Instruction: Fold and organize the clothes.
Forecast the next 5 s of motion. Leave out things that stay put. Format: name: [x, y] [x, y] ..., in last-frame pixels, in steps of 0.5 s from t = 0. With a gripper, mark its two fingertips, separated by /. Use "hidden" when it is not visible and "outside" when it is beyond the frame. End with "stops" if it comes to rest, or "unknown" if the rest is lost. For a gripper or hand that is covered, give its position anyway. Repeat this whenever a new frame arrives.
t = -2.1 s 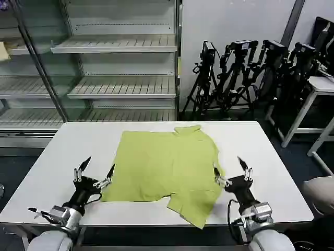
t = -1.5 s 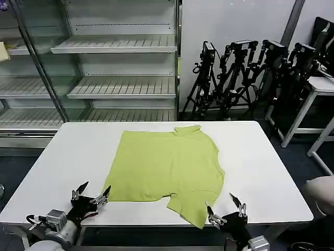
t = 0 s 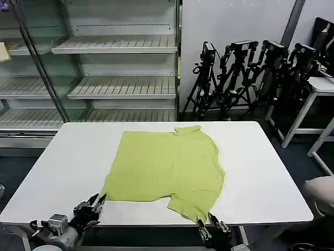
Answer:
lime green T-shirt: [168, 169] [168, 169] [168, 165] [168, 160] [168, 155] [167, 153] [167, 153] [167, 153] [167, 153] [167, 154] [166, 161]
robot's left gripper: [103, 197]/[104, 197] [105, 191]/[105, 191] [109, 173]/[109, 173] [112, 162]/[112, 162] [116, 155]/[116, 155] [116, 155]/[116, 155] [107, 155]/[123, 155] [102, 159]/[119, 160] [113, 168]/[114, 168] [115, 170]/[115, 170] [113, 177]/[113, 178]
robot's right gripper: [202, 215]/[202, 215] [203, 206]/[203, 206] [208, 181]/[208, 181] [204, 164]/[204, 164] [203, 155]/[203, 155] [201, 151]/[201, 151] [194, 154]/[209, 149] [202, 163]/[218, 158] [214, 170]/[214, 170] [215, 173]/[215, 173] [218, 182]/[218, 182]

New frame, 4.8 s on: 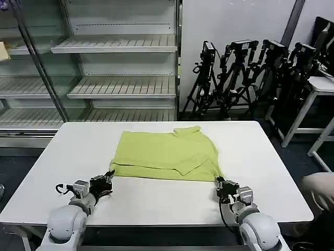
lime green T-shirt: [166, 155] [164, 170] [163, 183] stops
robot's left gripper: [114, 172]/[114, 172] [106, 188]/[107, 188] [88, 195]/[107, 198] [88, 173]/[108, 177] [106, 156]/[123, 159] [105, 149]/[121, 151] [105, 148]/[120, 150] [114, 150]/[114, 150] [116, 152]/[116, 152] [115, 150]/[115, 150] [111, 153]/[111, 153]
robot's right gripper: [216, 177]/[216, 177] [219, 193]/[219, 193] [211, 205]/[231, 197] [211, 172]/[231, 166] [205, 144]/[223, 141] [196, 138]/[212, 136] [192, 141]/[207, 140] [197, 142]/[197, 142] [195, 143]/[195, 143] [198, 140]/[198, 140] [200, 149]/[200, 149]

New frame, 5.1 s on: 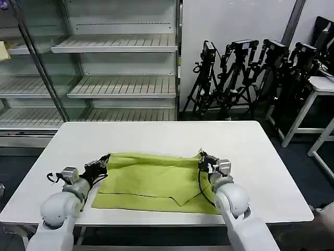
lime green T-shirt: [161, 184] [160, 189] [160, 191] [160, 192] [160, 192] [161, 192] [155, 192] [138, 191] [143, 191] [155, 190] [158, 191]
robot's left gripper: [109, 155]/[109, 155] [107, 166]/[107, 166] [105, 171]/[106, 171] [95, 175]/[113, 176] [108, 180]/[109, 180] [110, 184]/[110, 184] [109, 184]/[109, 184] [82, 173]/[82, 173] [108, 170]/[109, 170] [149, 172]/[150, 172] [163, 172]/[182, 178]
robot's right gripper: [200, 152]/[200, 152] [204, 162]/[204, 162] [206, 168]/[206, 168] [201, 175]/[220, 171] [208, 179]/[229, 176] [211, 184]/[231, 181] [209, 184]/[230, 181] [206, 181]/[227, 177] [212, 178]/[234, 174] [230, 172]/[252, 170] [235, 171]/[258, 169]

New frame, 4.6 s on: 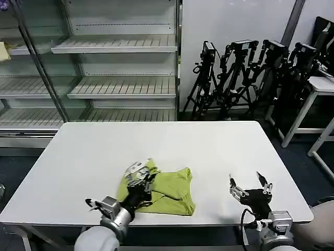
lime green T-shirt: [157, 190] [159, 191] [160, 192] [161, 192] [161, 192] [159, 192] [142, 190] [91, 184] [66, 180] [103, 180] [140, 180]
robot's left gripper: [156, 172]/[156, 172] [166, 172]/[184, 178] [158, 162]/[177, 167] [122, 169]/[140, 170] [131, 183]/[131, 183] [136, 190]/[136, 190] [121, 178]/[121, 178] [64, 181]/[65, 181] [29, 153]/[29, 153] [116, 165]/[116, 165] [148, 163]/[167, 169]
robot's right gripper: [232, 172]/[255, 169] [235, 171]/[258, 169] [233, 170]/[256, 167] [231, 168]/[254, 166] [231, 166]/[253, 164] [231, 165]/[253, 163] [230, 164]/[252, 162] [229, 164]/[251, 161] [229, 165]/[251, 162] [232, 164]/[254, 161] [237, 157]/[260, 154]

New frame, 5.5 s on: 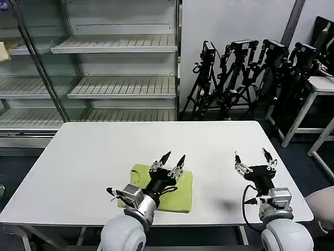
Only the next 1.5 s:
robot's left gripper: [168, 154]/[188, 158] [127, 145]/[147, 150] [95, 146]/[115, 151] [81, 147]/[102, 153]
robot's right gripper: [237, 149]/[260, 146] [228, 149]/[250, 145] [224, 152]/[244, 148] [221, 152]/[242, 147]

